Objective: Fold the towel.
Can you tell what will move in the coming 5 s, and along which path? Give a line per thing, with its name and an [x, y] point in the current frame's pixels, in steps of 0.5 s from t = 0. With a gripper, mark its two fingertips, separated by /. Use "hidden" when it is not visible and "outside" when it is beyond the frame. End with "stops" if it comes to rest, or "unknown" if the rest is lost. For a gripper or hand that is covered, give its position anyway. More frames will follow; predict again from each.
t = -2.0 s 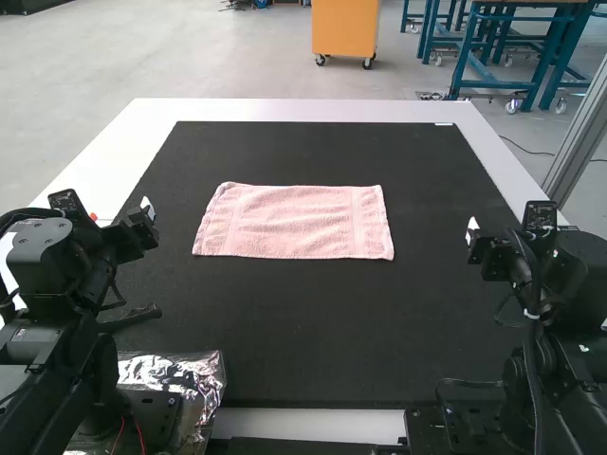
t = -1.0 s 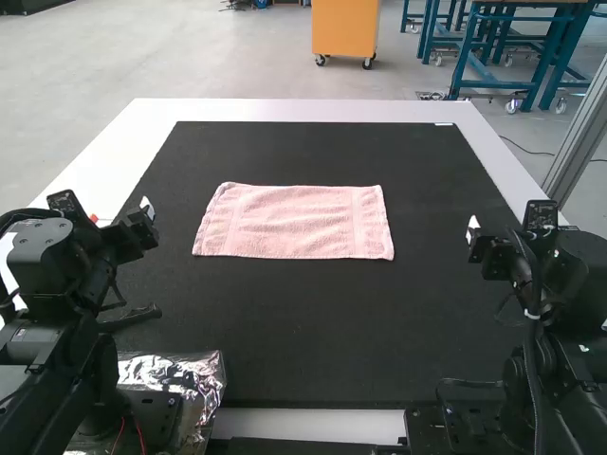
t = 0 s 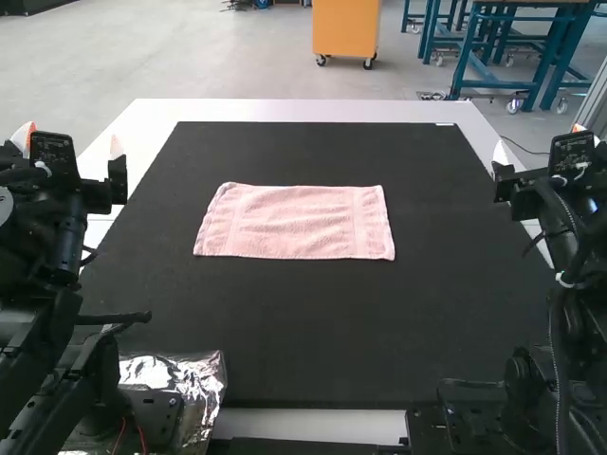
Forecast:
robot's left gripper: [36, 137]/[110, 143] [124, 168]/[173, 171] [163, 209]/[201, 206] [173, 197]/[209, 194] [177, 192]/[212, 190] [190, 197]/[224, 197] [191, 203]/[224, 204] [215, 204]/[215, 204] [213, 204]/[213, 204] [211, 198]/[211, 198] [205, 198]/[205, 198]
robot's right gripper: [501, 146]/[572, 128] [453, 152]/[499, 146] [396, 197]/[431, 191] [386, 198]/[419, 193] [369, 200]/[399, 193] [367, 205]/[397, 197] [367, 203]/[397, 196] [378, 200]/[378, 200] [379, 198]/[379, 198] [385, 196]/[385, 196] [389, 194]/[389, 193]

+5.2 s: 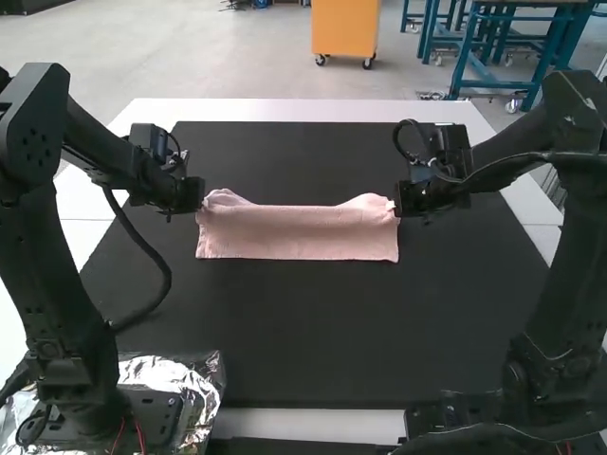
pink towel: [298, 229] [298, 235] [298, 241] [297, 243] [297, 243] [310, 241] [327, 237] [314, 236] [298, 238] [293, 239] [291, 239]
robot's left gripper: [203, 204]/[203, 204] [199, 223]/[199, 223] [187, 241]/[208, 239] [176, 236]/[212, 228] [177, 212]/[212, 200] [177, 212]/[212, 200] [177, 201]/[211, 190] [158, 199]/[194, 187] [141, 208]/[178, 196] [141, 211]/[178, 200] [142, 213]/[178, 202]
robot's right gripper: [390, 202]/[390, 202] [394, 223]/[394, 223] [388, 249]/[408, 247] [383, 225]/[415, 222] [381, 240]/[412, 237] [390, 242]/[390, 242] [425, 207]/[425, 207] [329, 206]/[329, 206] [289, 219]/[289, 219] [268, 224]/[268, 224] [231, 215]/[259, 205]

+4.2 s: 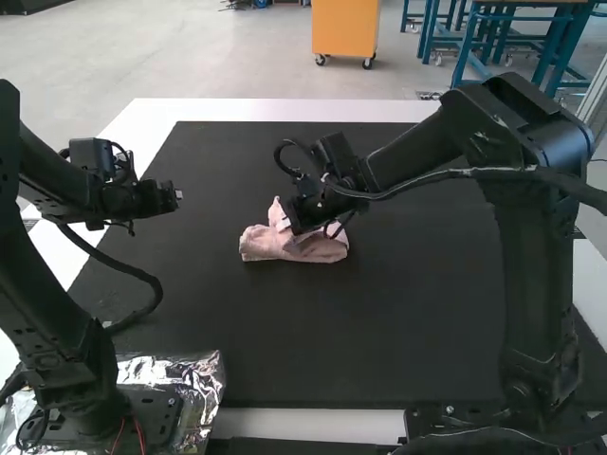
robot's left gripper: [141, 207]/[178, 196] [141, 212]/[178, 201] [142, 213]/[179, 202] [148, 212]/[185, 202] [146, 207]/[183, 197] [144, 198]/[182, 189] [151, 146]/[191, 139] [124, 73]/[170, 61] outside/[66, 11] [9, 47]/[91, 61] [48, 125]/[122, 134]
robot's right gripper: [279, 223]/[279, 223] [245, 227]/[262, 220] [242, 167]/[255, 162] [281, 204]/[281, 204] [275, 228]/[275, 228] [268, 234]/[268, 234] [302, 101]/[332, 102] outside outside [590, 53]/outside [573, 101]/outside

